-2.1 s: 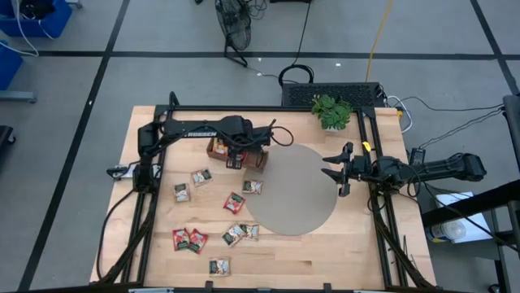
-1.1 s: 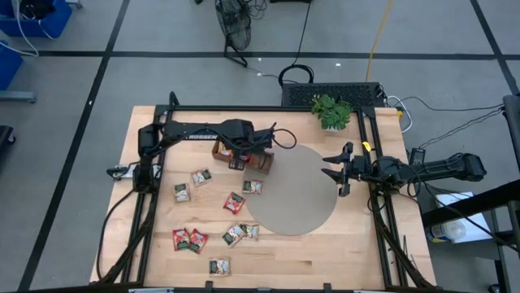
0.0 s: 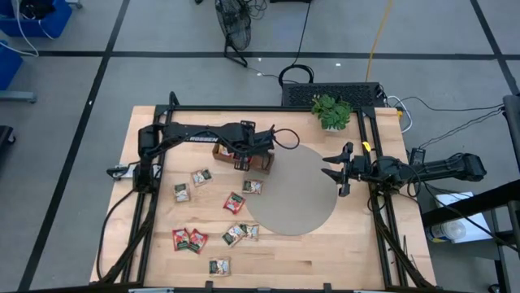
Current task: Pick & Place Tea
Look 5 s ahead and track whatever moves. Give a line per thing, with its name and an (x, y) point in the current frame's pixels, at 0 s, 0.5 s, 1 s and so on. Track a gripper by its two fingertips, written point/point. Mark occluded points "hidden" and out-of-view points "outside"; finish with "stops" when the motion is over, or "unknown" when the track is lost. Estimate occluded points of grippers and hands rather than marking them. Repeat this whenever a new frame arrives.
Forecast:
red tea bag: (234, 203) (234, 203) hidden (234, 203) (234, 202) (235, 202) (243, 169) (246, 153) stops
robot's left gripper: (247, 144)/(247, 147) (241, 163)/(240, 172) (221, 195)/(220, 205) (231, 203)/(228, 212) (232, 203)/(229, 212) (232, 206)/(232, 207) (237, 167)/(237, 168) (244, 156)/(244, 156) (243, 158)/(243, 159) (242, 151)/(242, 159) (243, 152)/(242, 161)

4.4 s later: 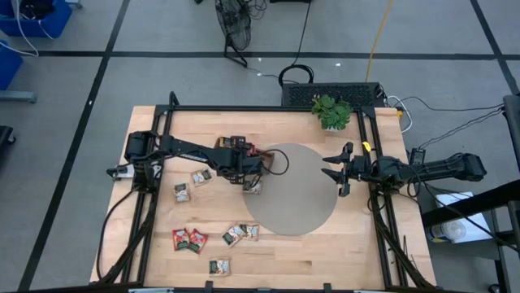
robot's left gripper: (242, 151)/(242, 158) (242, 151)/(242, 160) (243, 152)/(242, 161) (246, 142)/(248, 150) (247, 161)/(247, 161) (246, 160)/(246, 160) (244, 162)/(244, 162) (244, 159)/(244, 160) (247, 161)/(247, 161) (249, 157)/(249, 160) (243, 159)/(243, 162)

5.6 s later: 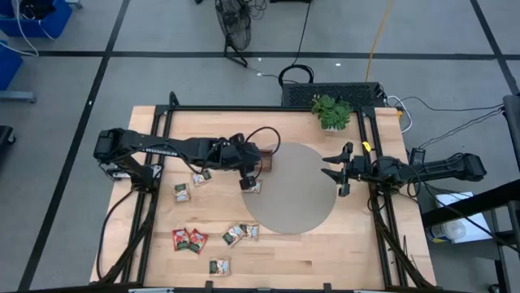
robot's left gripper: (258, 160)/(259, 163) (278, 150)/(280, 153) (277, 151)/(278, 154) (259, 175)/(260, 178) (238, 212)/(238, 214) (214, 226)/(214, 229) (204, 231)/(205, 236) (208, 226)/(205, 239) (184, 235)/(189, 247) (199, 243)/(205, 246) (201, 243)/(201, 243)

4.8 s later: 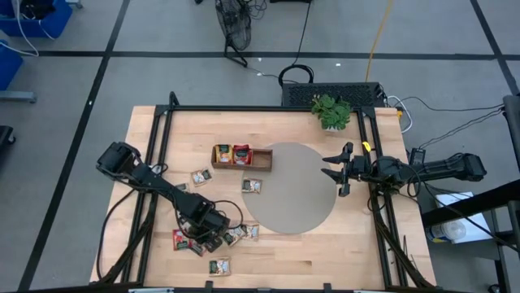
red tea bag: (198, 243) (197, 242) hidden hidden hidden hidden hidden (203, 216) (197, 221) hidden hidden
red tea bag: (181, 239) (182, 234) (184, 227) stops
robot's left gripper: (202, 243)/(202, 243) (198, 232)/(198, 232) (211, 212)/(212, 212) (211, 223)/(211, 223) (211, 228)/(211, 228) (192, 218)/(192, 218) (206, 215)/(206, 215) (212, 198)/(212, 198) (211, 226)/(211, 226) (215, 235)/(216, 241) (203, 227)/(203, 239)

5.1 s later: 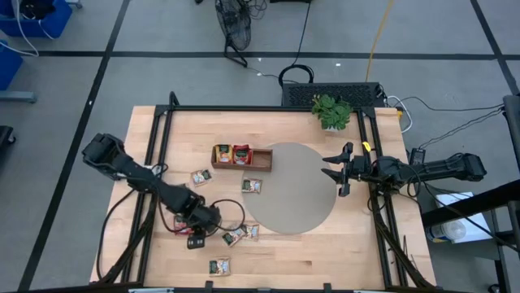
red tea bag: hidden hidden hidden (214, 195) (233, 165) (239, 154) stops
robot's left gripper: (201, 225)/(201, 237) (201, 221)/(202, 233) (202, 218)/(203, 225) (213, 212)/(213, 212) (237, 163)/(237, 163) (245, 158)/(245, 159) (246, 159)/(247, 161) (247, 156)/(247, 161) (245, 157)/(246, 161) (245, 155)/(246, 162) (245, 149)/(248, 162)

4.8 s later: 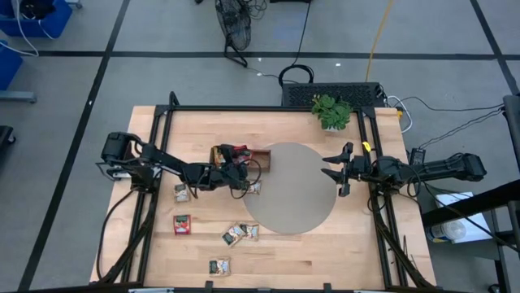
robot's left gripper: (244, 152)/(247, 164) (243, 147)/(247, 160) (239, 139)/(244, 151) (247, 160)/(247, 161) (246, 161)/(246, 162) (246, 153)/(246, 153) (243, 163)/(243, 163) (240, 164)/(240, 164) (242, 163)/(242, 164) (242, 162)/(242, 162) (242, 159)/(242, 159)

